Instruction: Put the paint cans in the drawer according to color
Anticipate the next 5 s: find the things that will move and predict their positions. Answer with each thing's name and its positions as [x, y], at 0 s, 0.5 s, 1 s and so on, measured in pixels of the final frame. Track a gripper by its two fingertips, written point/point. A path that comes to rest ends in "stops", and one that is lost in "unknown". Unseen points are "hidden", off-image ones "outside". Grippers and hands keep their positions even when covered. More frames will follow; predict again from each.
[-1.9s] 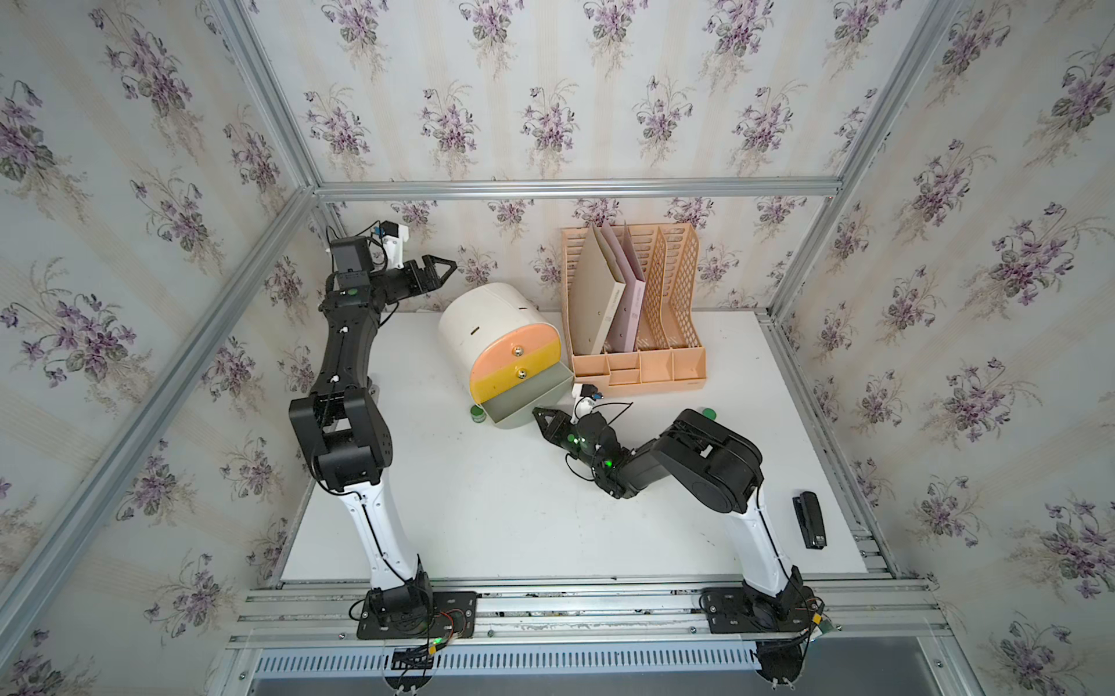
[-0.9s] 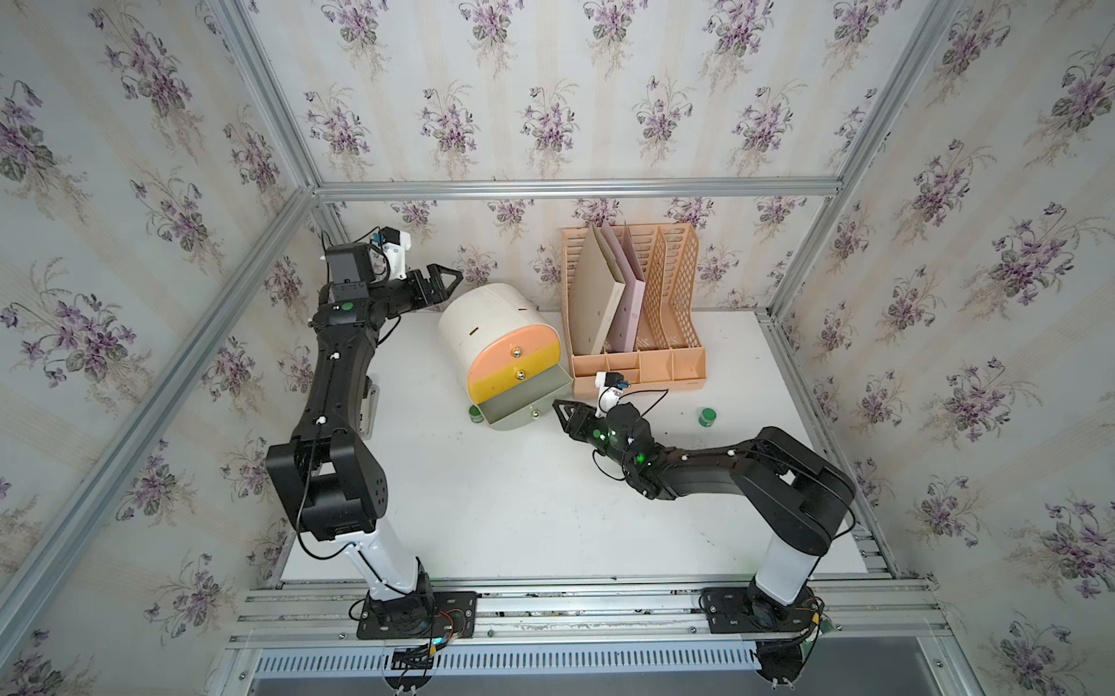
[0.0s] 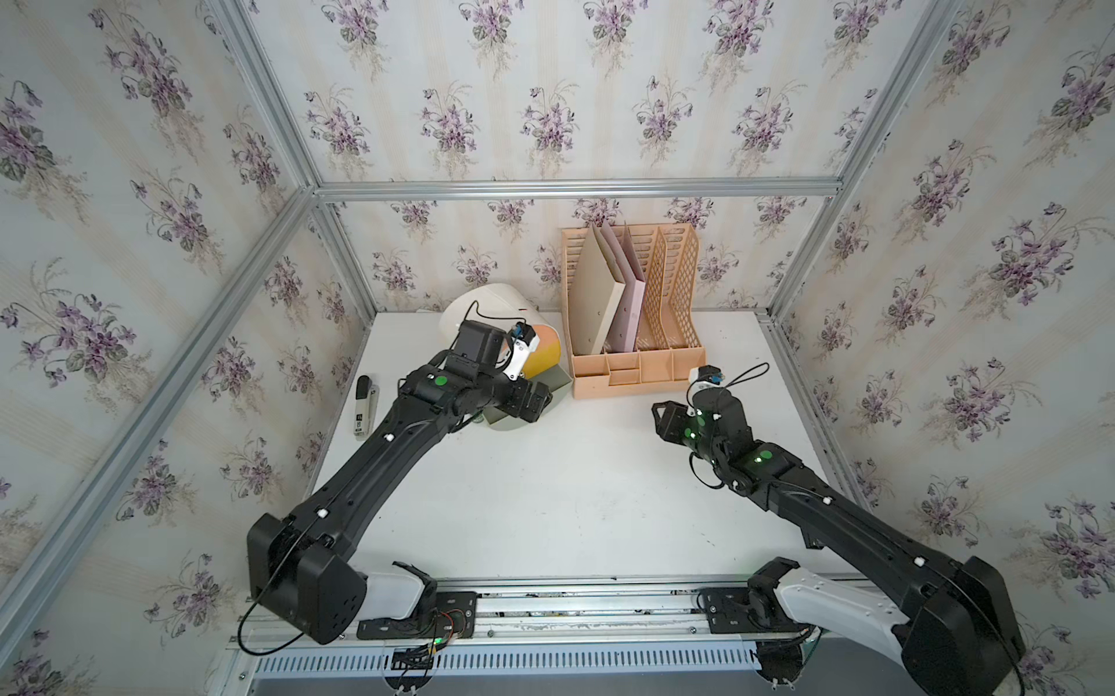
green paint can: hidden hidden hidden [707, 416] [707, 416] hidden hidden [702, 416] hidden hidden [608, 379]
robot's left gripper: [512, 380]/[551, 398] [516, 408]/[551, 431] [517, 411]/[551, 435] [529, 417]/[561, 442] [522, 422]/[555, 448] [515, 432]/[548, 457] [514, 409]/[552, 433] [503, 393]/[545, 419] [502, 395]/[544, 421] [500, 393]/[542, 418] [486, 393]/[531, 417]
robot's right gripper: [654, 407]/[672, 412] [688, 416]/[706, 424] [695, 413]/[712, 422] [699, 417]/[717, 426] [700, 422]/[719, 432] [701, 413]/[720, 424] [702, 409]/[724, 420] [701, 409]/[721, 418] [704, 410]/[715, 416] [664, 383]/[675, 387] [578, 375]/[589, 376]

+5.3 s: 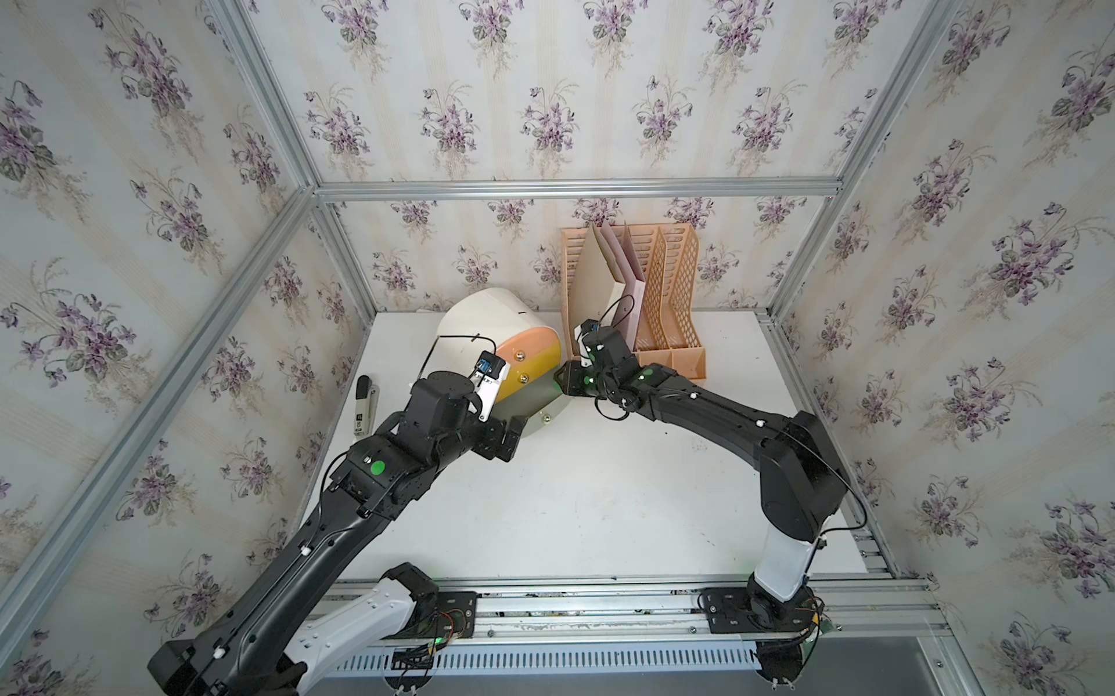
robot's left gripper: [480, 395]/[526, 419] [464, 401]/[513, 420] [456, 413]/[505, 426] [418, 448]/[467, 440] [421, 461]/[459, 444] [450, 442]/[474, 428] [460, 429]/[483, 415] [459, 418]/[482, 403] [456, 424]/[481, 409] [447, 441]/[472, 428] [451, 430]/[469, 421]
robot's right gripper: [556, 376]/[568, 376] [545, 378]/[556, 379] [544, 378]/[556, 379] [541, 374]/[557, 375] [545, 363]/[561, 365] [543, 350]/[559, 352] [533, 339]/[549, 341] [532, 335]/[548, 337] [533, 334]/[549, 336] stops

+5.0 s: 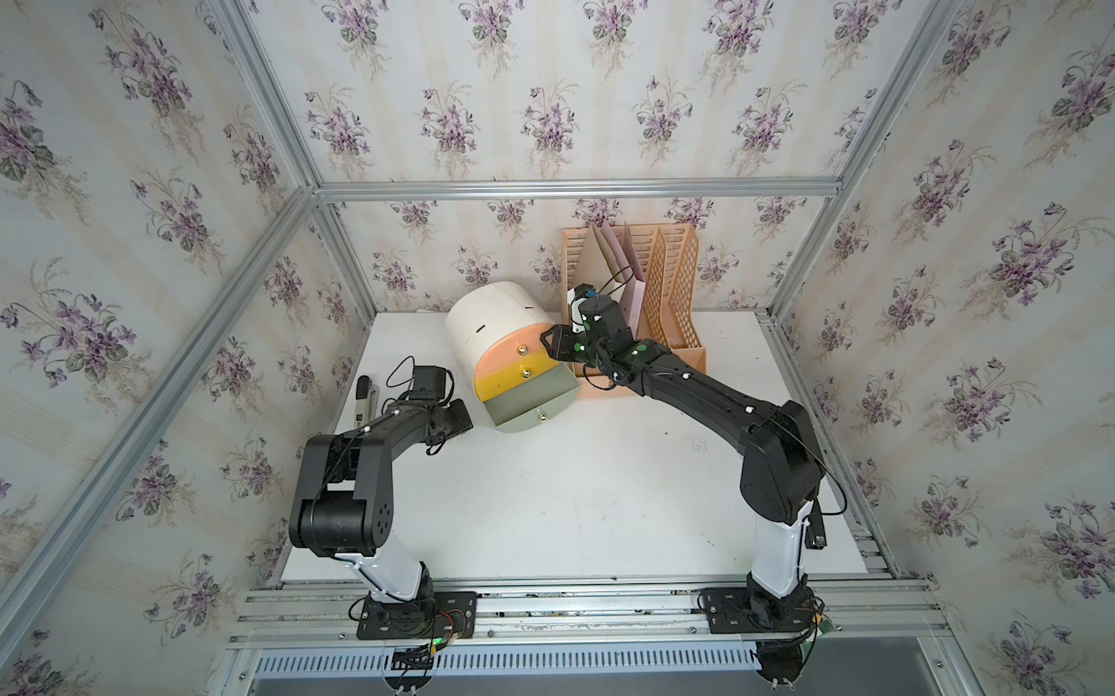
robot's left gripper: [451, 430]/[469, 421] [447, 430]/[460, 424] [463, 412]/[479, 409] [505, 400]/[520, 402] [516, 396]/[530, 399] [512, 397]/[535, 401] [504, 384]/[529, 389] [487, 369]/[515, 373] [461, 337]/[494, 337] [435, 307]/[474, 301] [439, 297]/[473, 290]
robot's right gripper: [542, 336]/[558, 338] [552, 337]/[567, 339] [580, 344]/[595, 347] [589, 364]/[603, 367] [594, 377]/[608, 379] [591, 381]/[604, 382] [586, 386]/[598, 387] [567, 413]/[578, 412] [553, 421]/[563, 420] [545, 428]/[553, 426] [543, 424]/[550, 423]

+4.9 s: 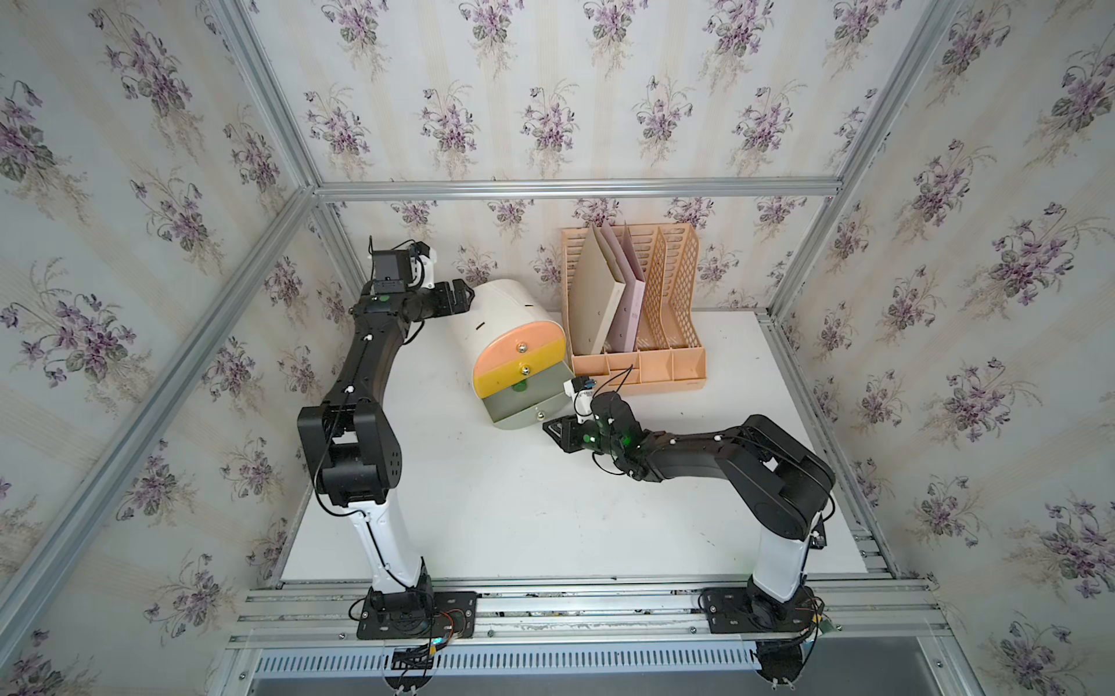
robot's left gripper: [437, 299]/[472, 293] [444, 291]/[477, 286] [451, 294]/[482, 290] [454, 296]/[485, 293] [455, 297]/[485, 294] [456, 297]/[486, 294] [451, 293]/[481, 291] [429, 314]/[466, 310] [397, 387]/[441, 377] [379, 430]/[424, 416] [389, 426]/[433, 416]
robot's right gripper: [544, 426]/[550, 424] [540, 417]/[546, 416] [533, 405]/[540, 404] [528, 395]/[535, 394] [524, 391]/[531, 390] [521, 385]/[527, 385] [521, 385]/[528, 385] [545, 385]/[558, 384] [609, 390]/[633, 388] [693, 408]/[740, 417] [726, 415]/[773, 426]

